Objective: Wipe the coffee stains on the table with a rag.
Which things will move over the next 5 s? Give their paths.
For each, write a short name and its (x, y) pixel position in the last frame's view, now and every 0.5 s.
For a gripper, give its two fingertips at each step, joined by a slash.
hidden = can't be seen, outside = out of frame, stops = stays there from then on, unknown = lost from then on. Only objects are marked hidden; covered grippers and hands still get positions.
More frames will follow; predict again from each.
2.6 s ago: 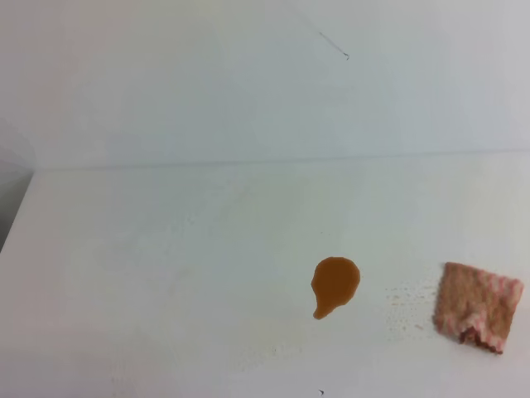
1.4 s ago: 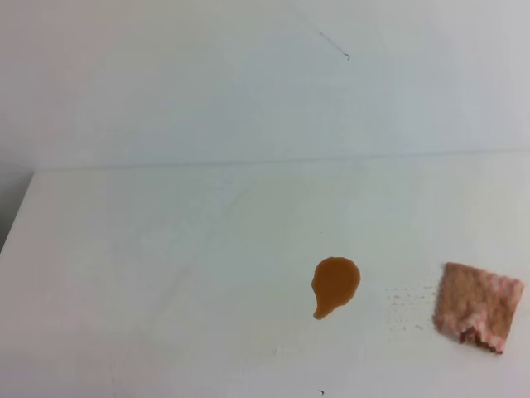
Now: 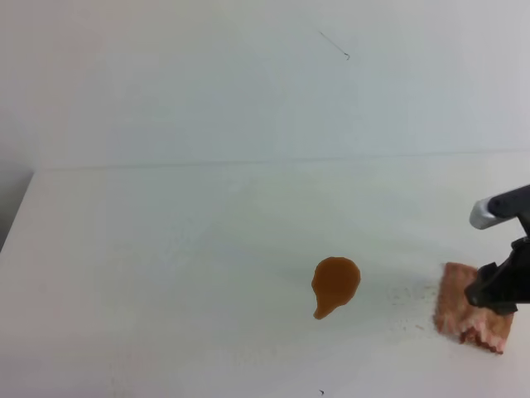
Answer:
brown and pink rag: (478, 306) (470, 301) (445, 282) (364, 272) (258, 327) (259, 340) (260, 354) (242, 360) (240, 323) (382, 238) (449, 188)
black robot gripper: (471, 302)/(467, 291) (460, 302)/(455, 293) (431, 288)/(427, 280) (352, 275)/(348, 268) (251, 333)/(246, 326) (244, 348)/(238, 340) (237, 363)/(230, 354) (216, 369)/(209, 359) (220, 327)/(214, 318) (352, 234)/(347, 225) (426, 161)/(421, 150)

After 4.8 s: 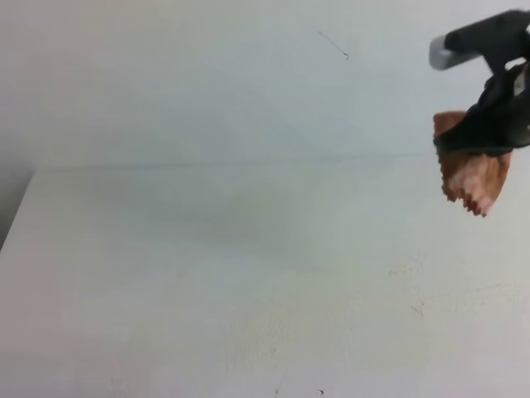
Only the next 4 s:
brown and pink rag: (472, 160) (414, 229) (368, 284) stops
black robot gripper: (440, 151)/(435, 141) (406, 176)/(401, 164) (379, 197)/(374, 182) outside outside outside outside outside outside

